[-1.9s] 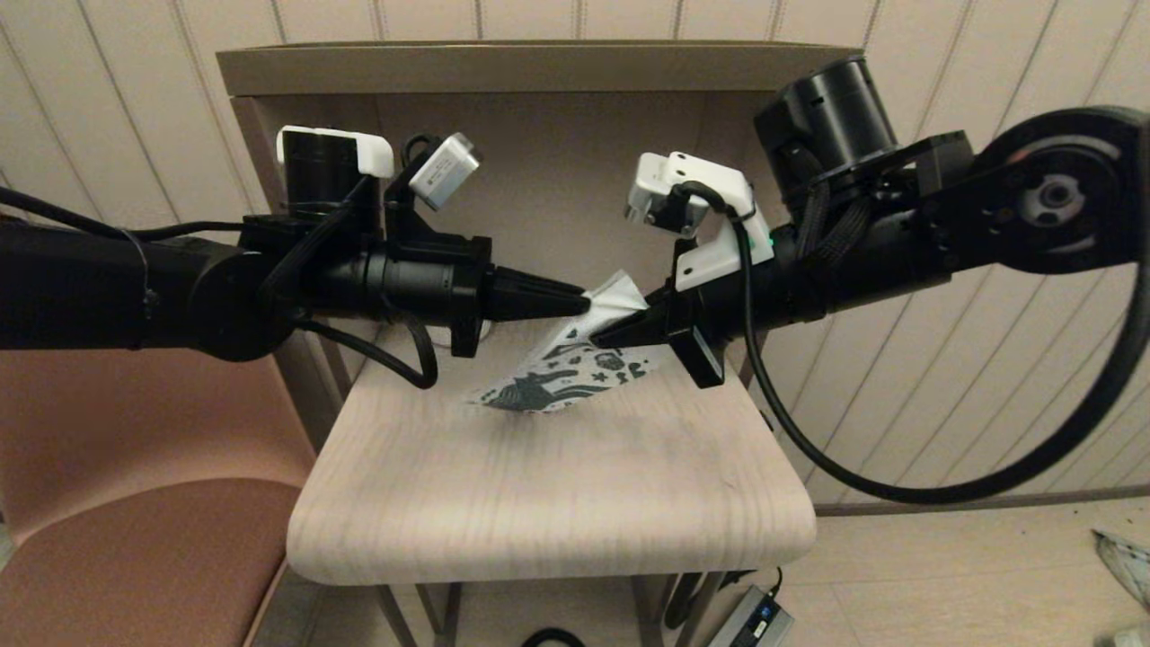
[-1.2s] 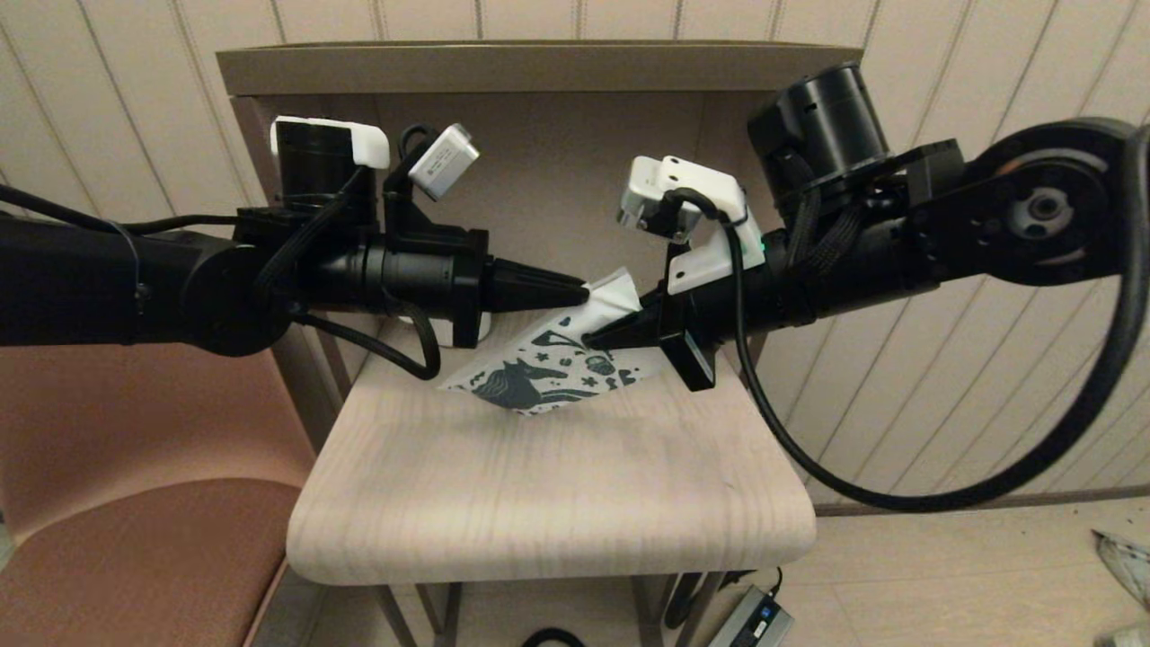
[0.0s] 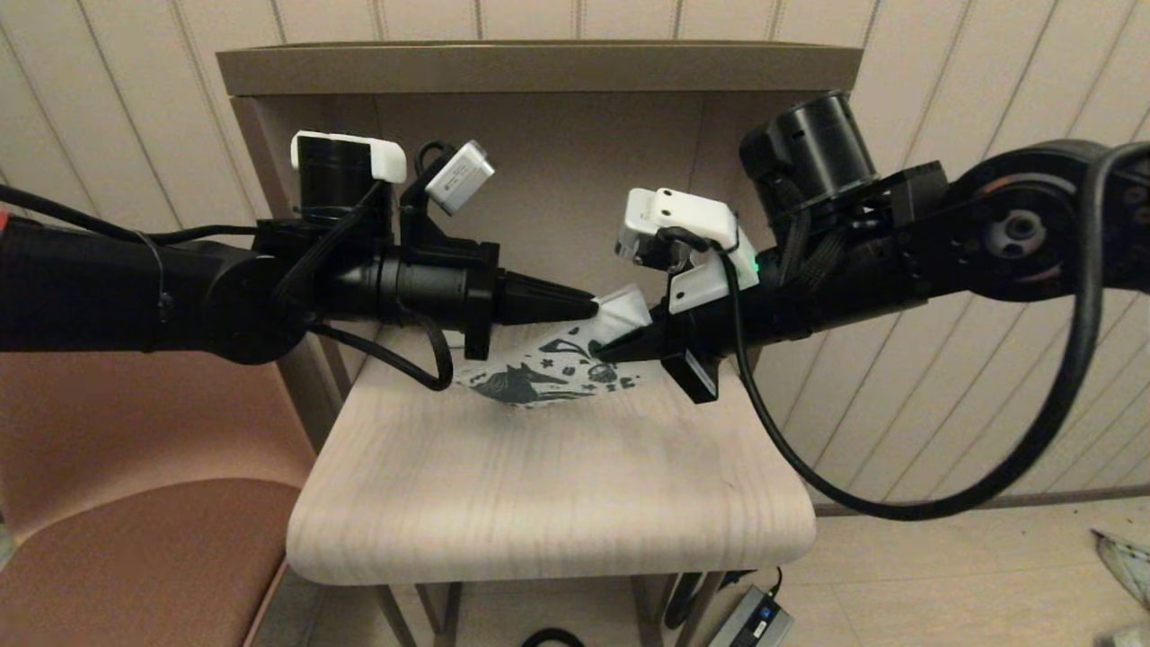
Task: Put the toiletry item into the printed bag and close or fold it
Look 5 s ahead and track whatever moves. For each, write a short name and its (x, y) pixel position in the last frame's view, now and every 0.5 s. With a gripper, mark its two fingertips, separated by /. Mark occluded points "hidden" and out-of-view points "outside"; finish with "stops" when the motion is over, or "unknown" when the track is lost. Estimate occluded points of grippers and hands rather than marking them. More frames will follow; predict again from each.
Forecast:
white zip bag with horse print: (568, 361) (584, 354) (582, 356) (584, 356) (585, 355) (589, 351) (597, 349) (597, 347) (587, 361) (603, 381) (615, 386)
robot's left gripper: (591, 296)/(592, 298) (601, 310)/(601, 313) (601, 311)/(602, 313) (602, 313)/(603, 316) (602, 313)/(603, 315) (602, 312)/(603, 314) (601, 312)/(602, 314) (602, 297)/(603, 299) (594, 292)/(594, 295) (616, 330)/(616, 332) (622, 333)/(622, 335)
robot's right gripper: (604, 356)/(604, 353) (611, 345)/(615, 330) (606, 343)/(607, 340) (610, 344)/(611, 341) (609, 344)/(610, 340) (604, 360)/(612, 332) (607, 400)/(624, 327) (607, 387)/(627, 297) (616, 376)/(637, 283) (638, 364)/(661, 272) (654, 429)/(671, 318)

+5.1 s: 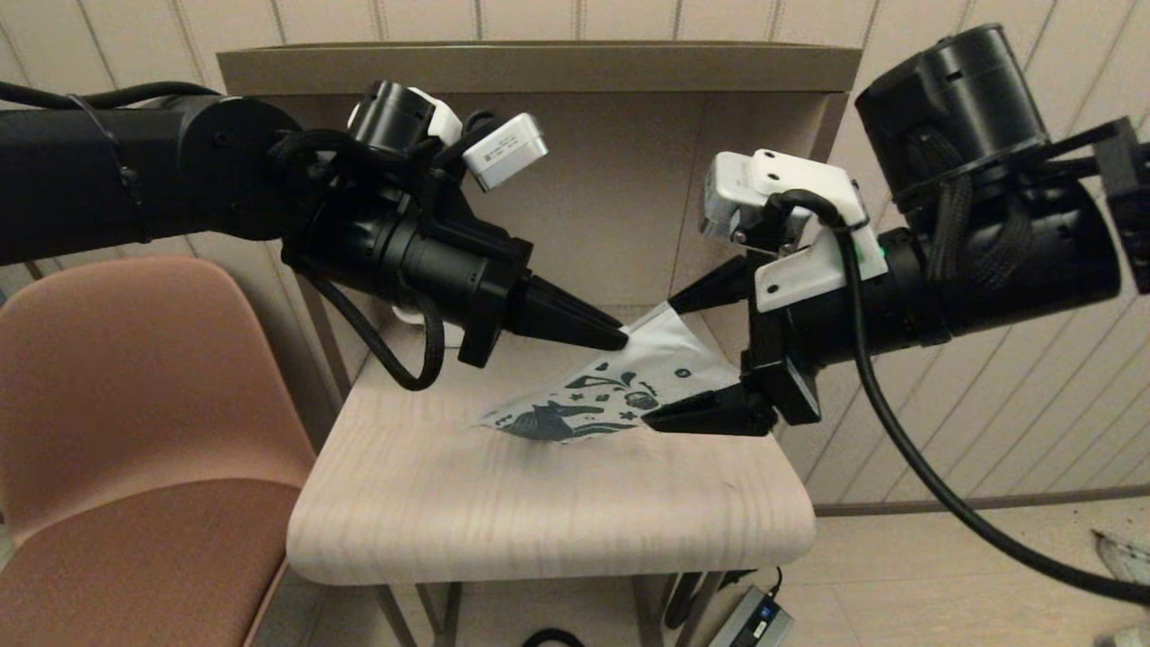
robot's right gripper: (647, 426)/(664, 315) (610, 416)/(628, 310) (615, 398)/(633, 297) (616, 402)/(636, 301) (606, 381)/(629, 278) (622, 391)/(641, 287) (630, 388)/(645, 281) (641, 379)/(648, 312) (642, 339)/(642, 335) (640, 346)/(641, 343) (643, 326)/(643, 323)

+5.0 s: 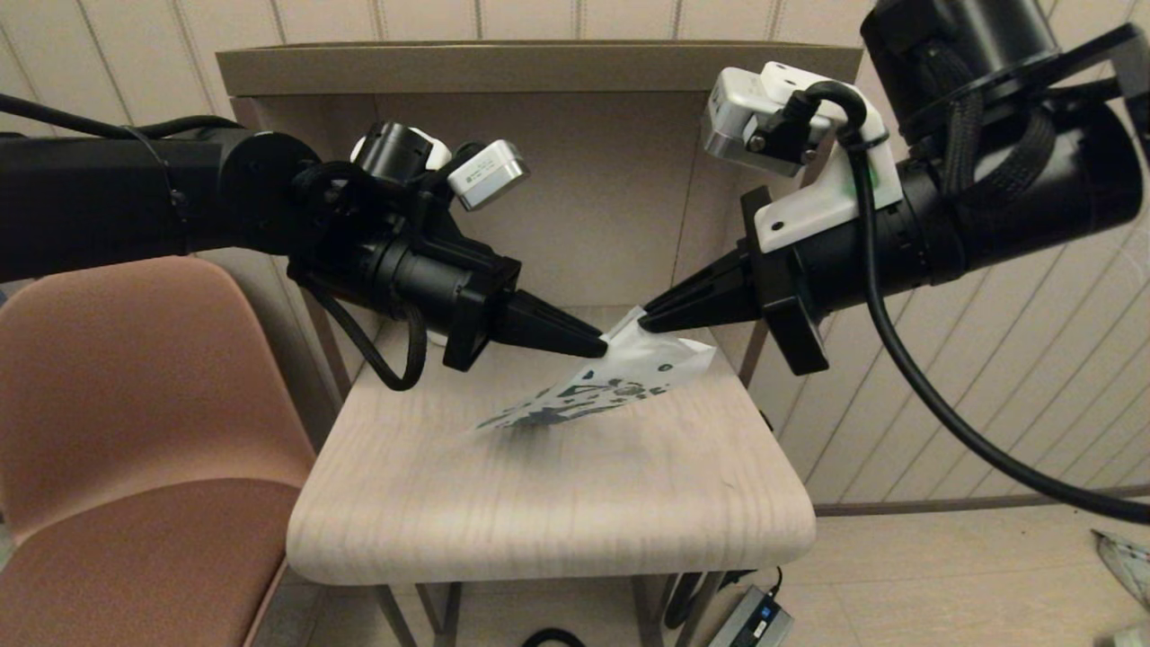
white zip bag with horse print: (606, 379) (603, 380) (544, 417) (567, 364) (575, 358) (570, 372) (557, 383) (562, 405) (593, 426) (600, 432) (601, 432)
robot's left gripper: (604, 342)/(604, 345) (604, 334)/(604, 337) (600, 285)/(601, 285) (595, 268)/(596, 268) (593, 269)/(594, 270) (596, 283)/(598, 285) (602, 302)/(603, 306) (609, 326)/(611, 330) (653, 340)/(655, 345) stops
robot's right gripper: (643, 326)/(643, 323) (646, 338)/(646, 335) (668, 322)/(668, 319) (701, 283)/(701, 281) (747, 214)/(748, 213) (749, 174)/(751, 174) (735, 262)/(738, 257) (747, 320)/(747, 318) (746, 302)/(746, 299) (728, 307)/(727, 281) (763, 371)/(738, 276)

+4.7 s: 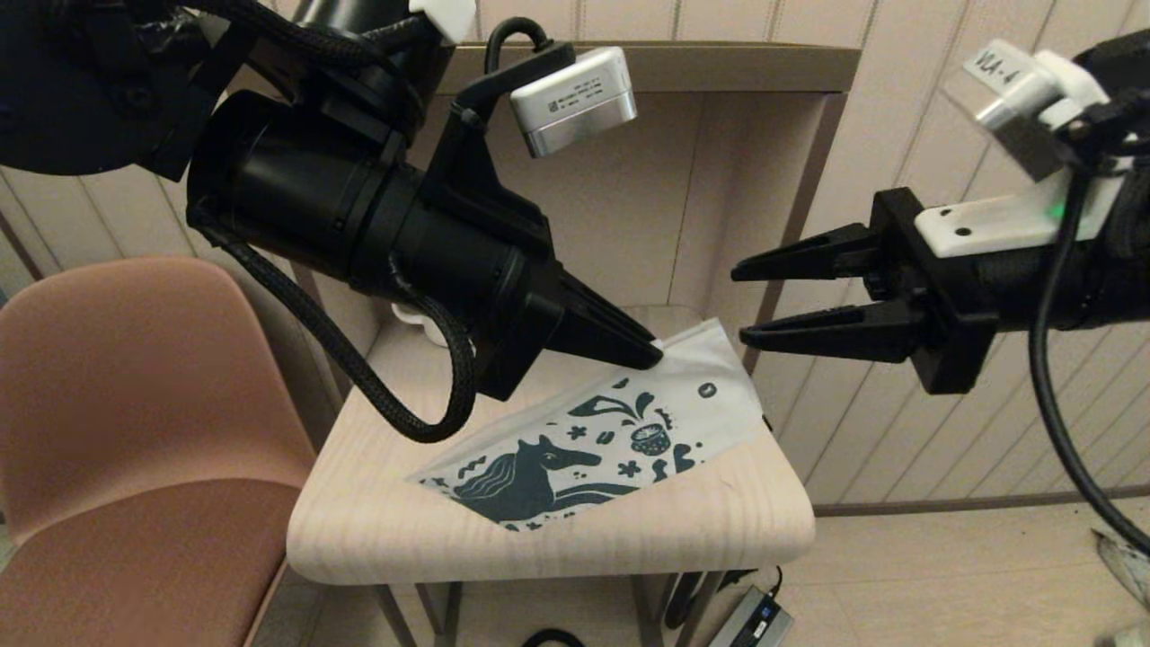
white zip bag with horse print: (598, 433) (604, 431) (611, 425) (621, 425) (622, 422) (623, 421) (623, 424) (623, 429) (634, 442) stops
robot's left gripper: (658, 345)/(660, 350) (659, 343)/(661, 348) (664, 333)/(667, 337) (680, 331)/(683, 336) (679, 322)/(682, 327) (683, 325)/(686, 330) (683, 328)/(685, 333) (680, 335)/(682, 340) (695, 346)/(697, 351) (708, 339)/(711, 344) (727, 335)/(730, 341)
robot's right gripper: (743, 337)/(735, 277) (768, 423)/(726, 301) (729, 463)/(676, 331) (719, 474)/(671, 340) (717, 475)/(671, 339) (716, 459)/(673, 328) (716, 461)/(673, 330) (714, 460)/(672, 330) (728, 472)/(676, 333) (686, 459)/(647, 338) (678, 454)/(640, 340)

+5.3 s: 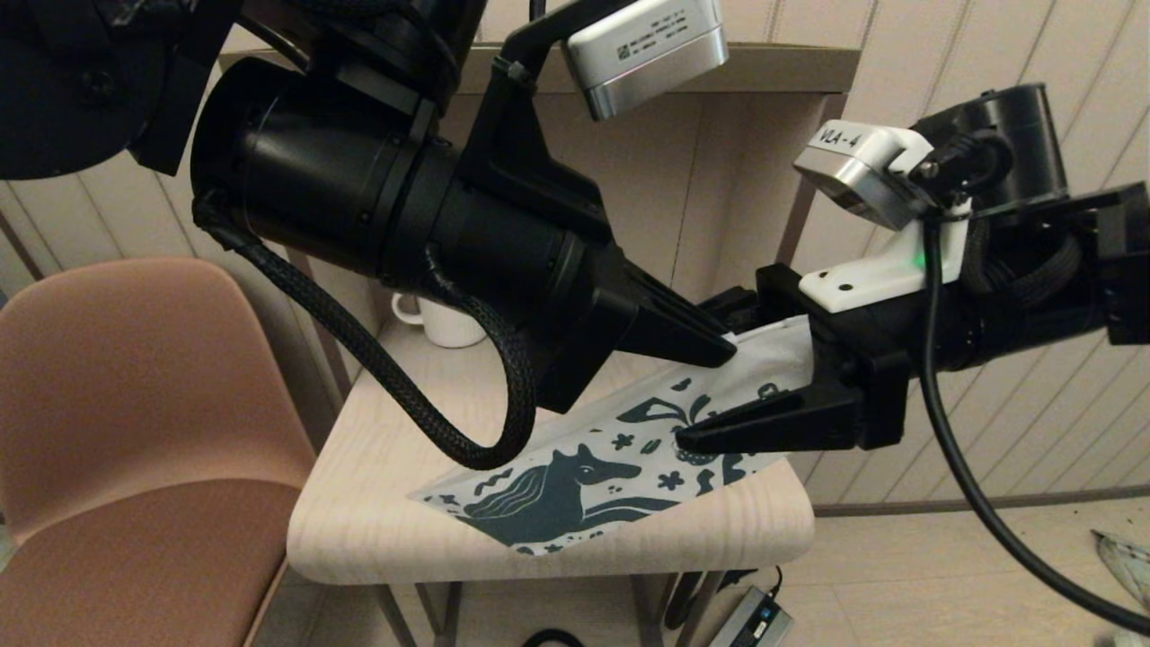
white zip bag with horse print: (638, 446) (638, 451) (639, 455) (643, 458) (674, 434) (682, 403) (658, 351) (622, 335) (615, 331) (601, 328) (600, 331)
robot's left gripper: (732, 338)/(735, 343) (732, 337)/(735, 342) (734, 343)/(737, 349) (701, 358)/(704, 363) (660, 354)/(663, 360) (650, 349)/(653, 354) (553, 282)/(556, 283) (547, 310)/(572, 326) (535, 315)/(579, 342) (523, 285)/(577, 317) (493, 226)/(563, 252)
robot's right gripper: (678, 447)/(642, 344) (663, 391)/(662, 388) (664, 393)/(662, 389) (669, 393)/(667, 389) (684, 383)/(682, 378) (688, 365)/(686, 361) (657, 307)/(657, 305) (636, 313)/(637, 311) (639, 318)/(643, 313) (645, 306)/(646, 304) (654, 291)/(656, 289)

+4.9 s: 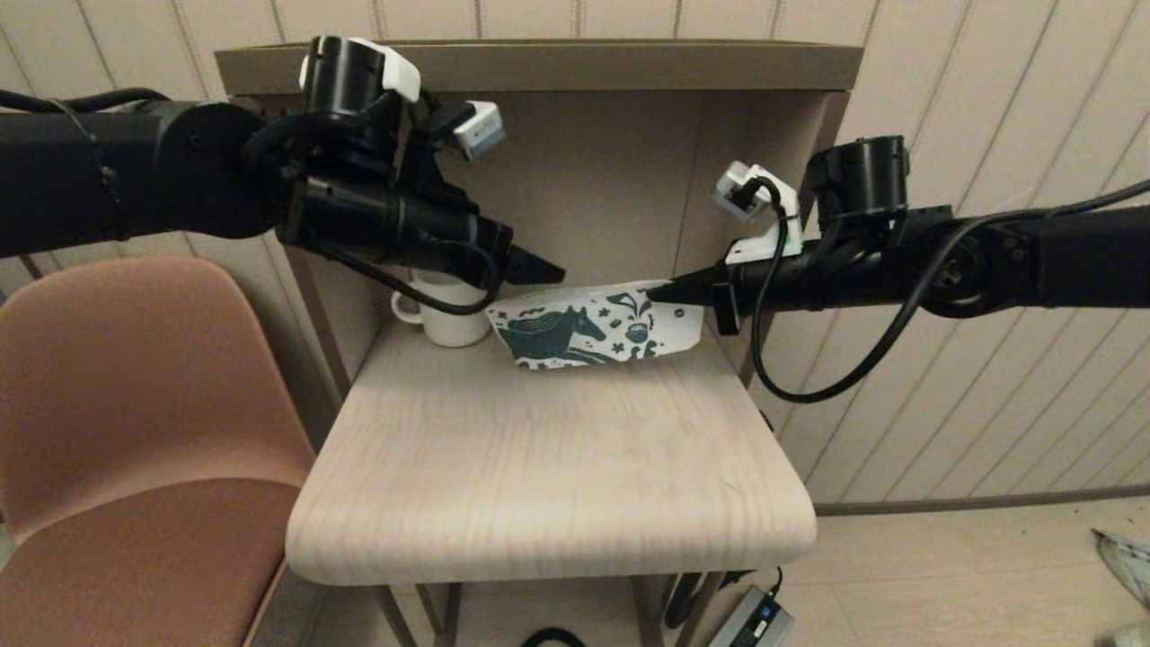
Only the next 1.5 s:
white zip bag with horse print: (598, 325) (604, 348) stops
robot's left gripper: (500, 241)/(565, 270) (476, 233)/(549, 260) (443, 239)/(510, 266) (371, 246)/(376, 247)
robot's right gripper: (651, 295)/(653, 293) (652, 292)/(654, 290) (657, 287)/(658, 286) (728, 255)/(729, 254)

